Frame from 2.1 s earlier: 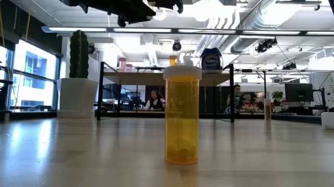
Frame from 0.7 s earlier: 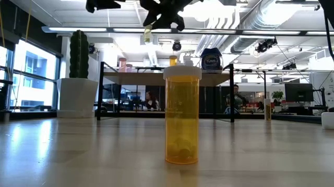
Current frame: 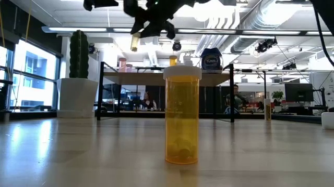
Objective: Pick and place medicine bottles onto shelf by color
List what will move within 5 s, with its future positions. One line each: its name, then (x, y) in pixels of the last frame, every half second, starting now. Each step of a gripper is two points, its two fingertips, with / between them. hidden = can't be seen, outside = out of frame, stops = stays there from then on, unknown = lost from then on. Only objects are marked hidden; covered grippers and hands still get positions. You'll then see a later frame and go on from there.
small amber pill bottle: (136, 42) (123, 55) (127, 61) (128, 63) stops
robot's left gripper: (119, 4)/outside (117, 6)/(122, 1) (117, 6)/(122, 1) (117, 6)/(122, 1) (117, 6)/(121, 1) (117, 6)/(122, 1) (115, 3)/outside (113, 4)/outside (111, 5)/(116, 1) stops
robot's right gripper: (132, 33)/(138, 36) (118, 46)/(123, 48) (121, 53)/(126, 54) (123, 56)/(128, 57) (123, 56)/(128, 57) (122, 54)/(130, 56) (121, 40)/(129, 42) (136, 28)/(143, 27) (163, 28)/(167, 26) (196, 19)/(199, 17) (222, 19)/(226, 17)

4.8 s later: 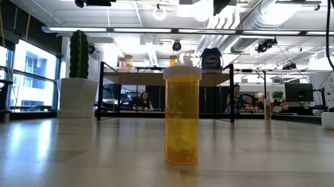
robot's right gripper: (214, 16)/(218, 15) (232, 27)/(237, 26) (253, 47)/(261, 48) (260, 63)/(268, 64) (263, 73)/(269, 75) (262, 82)/(271, 85) (261, 85)/(271, 87) (260, 83)/(271, 85) (260, 92)/(273, 93) (261, 100)/(273, 101) (264, 103)/(272, 103)

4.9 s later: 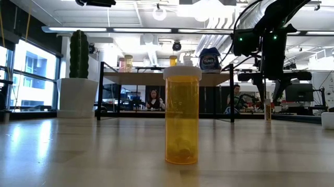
slim white and yellow tube: (267, 110) (269, 110) (270, 102) (260, 83) (245, 62) (215, 35) (195, 21) (177, 19) (164, 21) (164, 20) (163, 15)
robot's left gripper: (112, 6)/(116, 4) (111, 6)/(116, 5) (112, 6)/(116, 4) (113, 6)/(116, 4) (112, 15)/(114, 11) (117, 10)/outside (131, 10)/outside (150, 19)/(152, 12) (159, 30)/(162, 25) (160, 29)/(161, 26) (160, 26)/(161, 24)
robot's right gripper: (263, 103)/(273, 103) (267, 103)/(271, 103) (268, 94)/(273, 95) (265, 77)/(270, 78) (248, 53)/(252, 55) (218, 27)/(221, 30) (203, 15)/(205, 18) (185, 12)/(187, 16) (171, 13)/(173, 18) stops

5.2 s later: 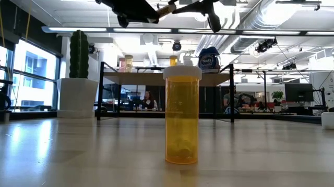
slim white and yellow tube: (163, 12) (152, 0) (142, 0) (142, 4) (146, 5) (152, 6) hidden hidden hidden hidden (160, 2)
robot's left gripper: (158, 20)/(159, 17) (152, 7)/(152, 3) (147, 1)/outside (143, 9)/(142, 6) (147, 9)/(147, 5) (156, 5)/(155, 2) outside outside outside outside outside
robot's right gripper: (169, 7)/(172, 14) outside outside outside outside outside outside outside outside outside outside

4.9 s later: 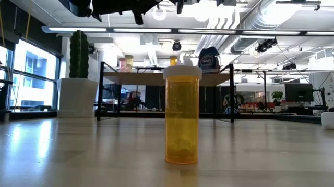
slim white and yellow tube: (159, 2) (162, 5) (162, 11) (161, 11) (159, 22) (158, 27) (157, 33) (157, 34) (157, 34) (153, 41) (147, 43)
robot's left gripper: outside (164, 8)/(165, 2) (155, 21)/(157, 13) (142, 8)/(143, 2) (143, 9)/outside (151, 29)/(153, 18) (154, 33)/(156, 22) (155, 30)/(156, 24) (155, 29)/(156, 25) (153, 34)/(154, 30) (147, 42)/(148, 40)
robot's right gripper: outside outside (159, 7)/(159, 10) (156, 7)/(157, 10) (153, 18)/(154, 21) (150, 29)/(150, 32) (150, 31)/(151, 34) (151, 31)/(151, 35) (151, 32)/(151, 35) (151, 32)/(153, 39) (156, 34)/(158, 41)

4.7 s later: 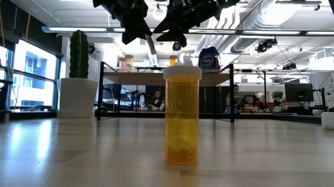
slim white and yellow tube: (150, 44) (145, 42) (140, 39) (141, 46) (142, 55) (144, 63) stops
robot's left gripper: (150, 39)/(151, 36) (145, 44)/(146, 42) (140, 36)/(141, 35) (140, 38)/(141, 37) (147, 52)/(148, 51) (145, 62)/(146, 60) (145, 62)/(146, 60) (145, 62)/(146, 60) (145, 62)/(146, 60) (144, 60)/(145, 58) (142, 45)/(143, 42)
robot's right gripper: (153, 32)/(156, 40) (157, 35)/(160, 42) (158, 36)/(161, 43) (159, 37)/(162, 43) (159, 36)/(161, 42) (159, 36)/(161, 42) (159, 36)/(161, 42) (159, 36)/(161, 42) (159, 36)/(161, 42) (159, 36)/(161, 42) (164, 28)/(167, 35)

